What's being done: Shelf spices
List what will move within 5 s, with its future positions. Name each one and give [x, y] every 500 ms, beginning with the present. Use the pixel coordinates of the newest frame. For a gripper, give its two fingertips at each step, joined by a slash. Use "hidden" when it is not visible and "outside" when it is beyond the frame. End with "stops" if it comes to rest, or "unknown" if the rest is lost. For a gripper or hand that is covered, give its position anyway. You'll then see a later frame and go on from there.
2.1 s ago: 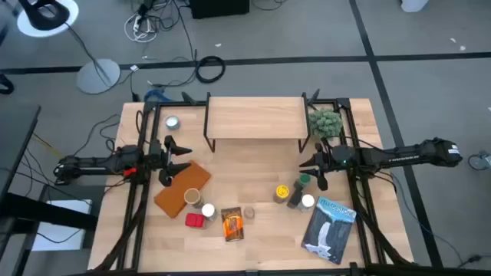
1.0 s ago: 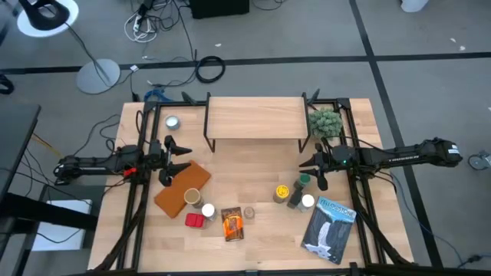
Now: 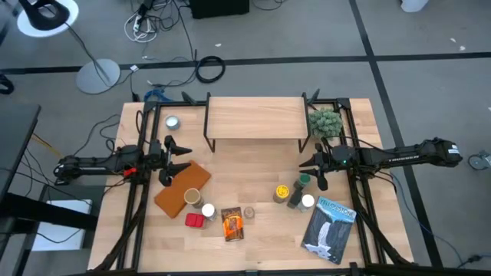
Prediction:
robot's right gripper: [300, 172]/[300, 167] [300, 172]/[300, 167] [300, 172]/[300, 167] [300, 171]/[299, 167] [296, 167]/[296, 163] [296, 159]/[296, 155] [294, 146]/[295, 144] [295, 155]/[297, 151] [288, 187]/[294, 174] [280, 198]/[287, 183] [279, 195]/[284, 185]

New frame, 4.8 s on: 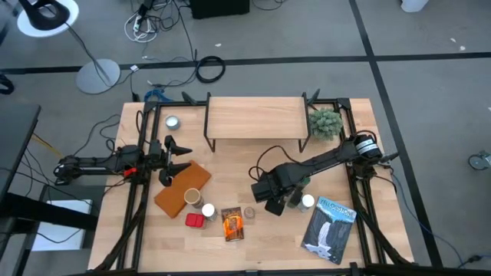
white-lidded spice jar: [305, 203] [308, 204] [308, 205] [308, 205] [308, 205] [308, 205] [308, 205] hidden hidden hidden [272, 130]
robot's right gripper: [279, 198]/[286, 184] [282, 188]/[282, 188] [287, 184]/[289, 180] [321, 191]/[322, 190] [337, 213]/[337, 213] [325, 220]/[328, 215] [313, 214]/[320, 201] [305, 208]/[312, 196] [308, 209]/[313, 200] [300, 189]/[305, 180] [274, 131]/[282, 127]

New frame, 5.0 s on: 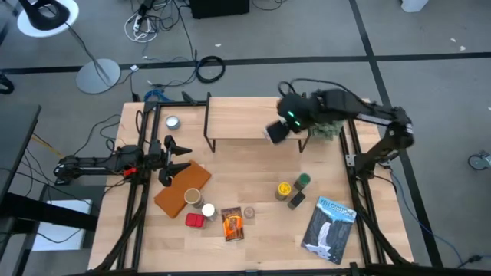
white-lidded spice jar: [272, 130] [269, 121] [266, 112] [264, 105] stops
robot's right gripper: [274, 131]/[282, 127] [255, 104]/[264, 104] [260, 101]/[270, 102] [260, 101]/[271, 102] [259, 102]/[270, 102] [258, 101]/[270, 101] [256, 101]/[272, 101] [256, 104]/[272, 100] [276, 105]/[294, 94] [290, 159]/[305, 148] [270, 142]/[283, 126]

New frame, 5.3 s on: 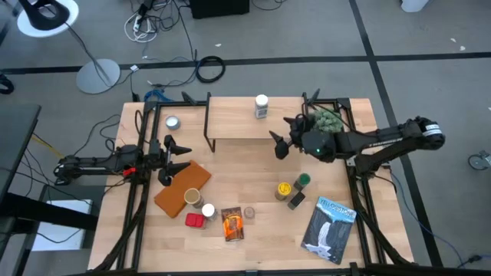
robot's right gripper: [270, 131]/[283, 119] [270, 115]/[285, 106] [265, 114]/[279, 105] [268, 114]/[283, 105] [267, 112]/[281, 103] [271, 118]/[284, 108] [286, 155]/[295, 146] [303, 175]/[314, 165] [303, 184]/[314, 173] [296, 189]/[306, 177] [301, 185]/[307, 178]

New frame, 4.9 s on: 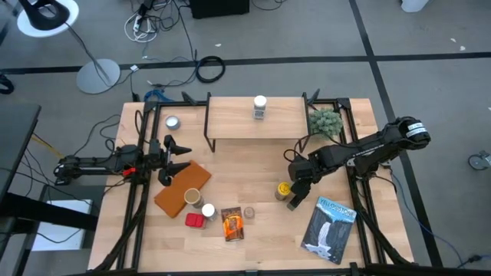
green-lidded spice jar: hidden hidden hidden [282, 113] [272, 108] stops
robot's right gripper: [301, 187]/[308, 177] [300, 183]/[306, 176] [291, 152]/[299, 147] [275, 121]/[284, 118] [268, 111]/[278, 111] [269, 109]/[279, 110] [269, 109]/[280, 110] [269, 107]/[281, 108] [266, 107]/[283, 107] [274, 96]/[291, 94] [285, 137]/[301, 123]

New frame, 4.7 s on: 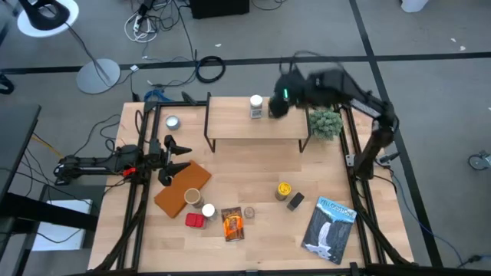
yellow-lidded spice jar: [282, 192] [282, 192] [282, 192] [282, 192] [282, 192] hidden hidden hidden hidden [291, 111] [292, 108]
robot's right gripper: [278, 103]/[295, 94] [295, 160]/[310, 149] [298, 182]/[311, 172] [293, 193]/[305, 182] [282, 194]/[291, 183] [283, 199]/[291, 187] [280, 192]/[287, 182] [286, 185]/[292, 175] [285, 135]/[292, 125] [288, 111]/[293, 101] [291, 112]/[293, 102]

